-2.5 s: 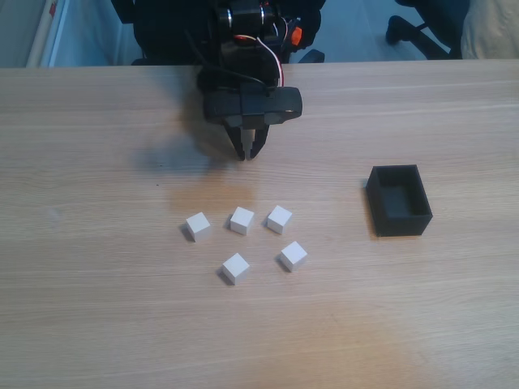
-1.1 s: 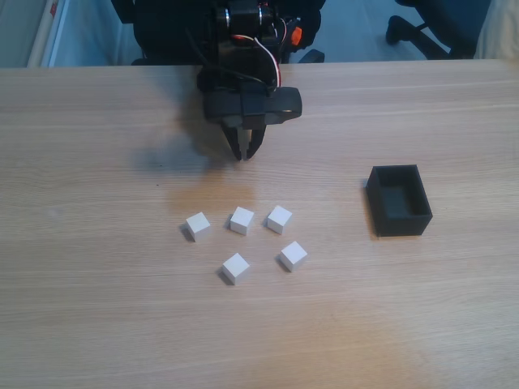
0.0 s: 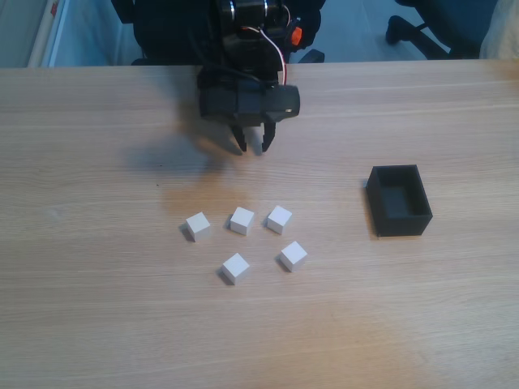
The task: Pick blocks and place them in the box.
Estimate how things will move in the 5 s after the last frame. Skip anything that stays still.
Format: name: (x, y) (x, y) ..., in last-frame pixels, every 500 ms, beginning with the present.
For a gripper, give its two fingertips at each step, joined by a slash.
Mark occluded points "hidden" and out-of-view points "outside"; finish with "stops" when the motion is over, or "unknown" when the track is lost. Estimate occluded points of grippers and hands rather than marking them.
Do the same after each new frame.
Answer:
white cube: (279, 220) (279, 220) (279, 220) (279, 220) (279, 220) (278, 218) (293, 208) (341, 186) (390, 164) (409, 163) (401, 180)
gripper: (247, 150)/(257, 150) (260, 166)/(281, 168) (271, 184)/(292, 190) (272, 199)/(295, 207) (270, 216)/(295, 226) (269, 221)/(293, 231) (274, 222)/(282, 225) (326, 186)/(336, 187) (399, 157)/(409, 154) (407, 174)/(434, 167) (348, 172)/(368, 168)

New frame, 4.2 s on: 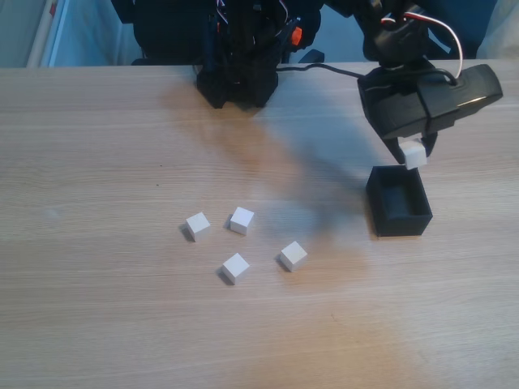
white cube: (413, 154) (405, 171) (398, 188) stops
white cube: (293, 256) (293, 256) (293, 256) (293, 256) (293, 256) (293, 256) (293, 256) (332, 226) (372, 195) (397, 186) (400, 206)
gripper: (410, 164)/(420, 160) (398, 176)/(422, 170) (306, 168)/(331, 164) (275, 199)/(303, 192) (267, 231)/(295, 225) (270, 256)/(302, 250) (275, 269)/(308, 263) (278, 266)/(287, 264) (341, 210)/(350, 207) (397, 189)/(406, 184) (395, 195)/(423, 185)

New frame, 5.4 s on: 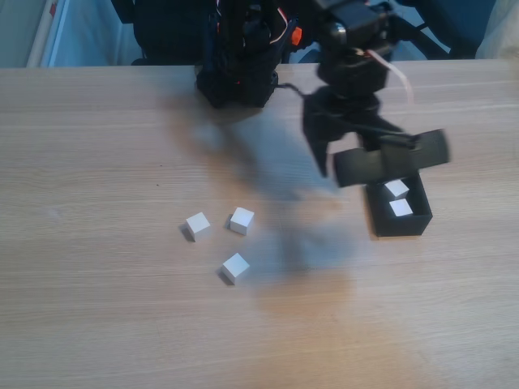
white cube: (242, 220) (242, 220) (242, 220) (242, 220) (241, 220) (240, 215) (255, 198) (333, 156) (388, 154) (401, 184) (398, 183)
gripper: (328, 178)/(357, 172) (252, 175)/(285, 176) (228, 195)/(262, 199) (225, 214)/(260, 218) (222, 225)/(256, 230) (222, 228)/(233, 230) (247, 213)/(257, 214) (338, 158)/(347, 156) (384, 168)/(394, 164) (404, 182)/(419, 176) (385, 180)/(399, 176)

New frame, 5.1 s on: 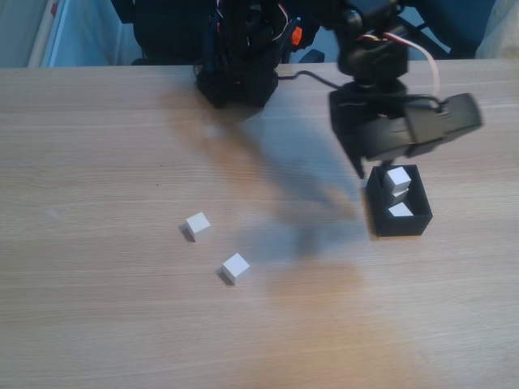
white cube: (235, 268) (235, 268) (235, 268) (235, 268) (235, 268) (235, 268) (235, 268) (232, 266) (268, 238) (344, 173) (378, 163)
gripper: (368, 179)/(380, 176) (285, 172)/(285, 172) (240, 226)/(240, 226) (226, 257)/(240, 261) (235, 258)/(253, 267) (234, 258)/(265, 277) (228, 265)/(254, 282) (227, 272)/(240, 280) (253, 256)/(262, 260) (345, 180)/(356, 178) (373, 171)/(383, 168)

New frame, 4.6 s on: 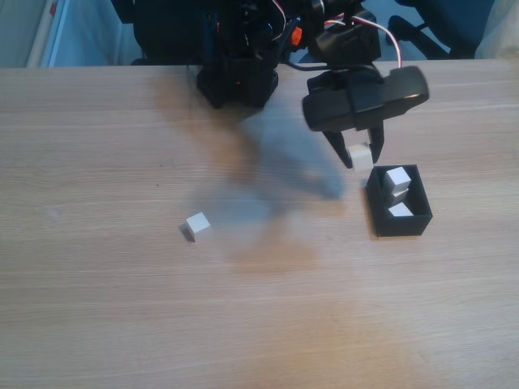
white cube: (361, 157) (383, 165) (409, 182) (399, 200) (396, 203) stops
gripper: (356, 170)/(366, 168) (380, 175)/(390, 172) (409, 185)/(422, 180) (411, 186)/(435, 179) (325, 182)/(351, 180) (247, 173)/(268, 187) (209, 195)/(227, 212) (199, 215)/(217, 232) (195, 221)/(213, 239) (193, 228)/(206, 241) (193, 232)/(200, 238)

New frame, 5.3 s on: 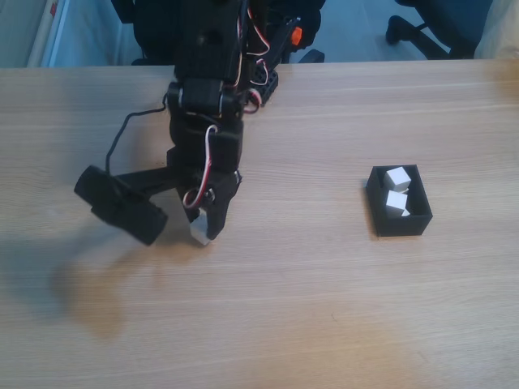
white cube: (202, 229) (297, 185) (375, 154) (402, 165) (411, 177) (423, 177) (409, 194) stops
gripper: (199, 233)/(205, 238) (291, 196)/(301, 196) (374, 160)/(384, 156) (401, 173)/(410, 167) (407, 187)/(415, 182) (425, 180)/(438, 172) (399, 181)/(400, 180) (319, 158)/(319, 158) (260, 149)/(260, 149) (245, 154)/(245, 154) (245, 154)/(247, 154)

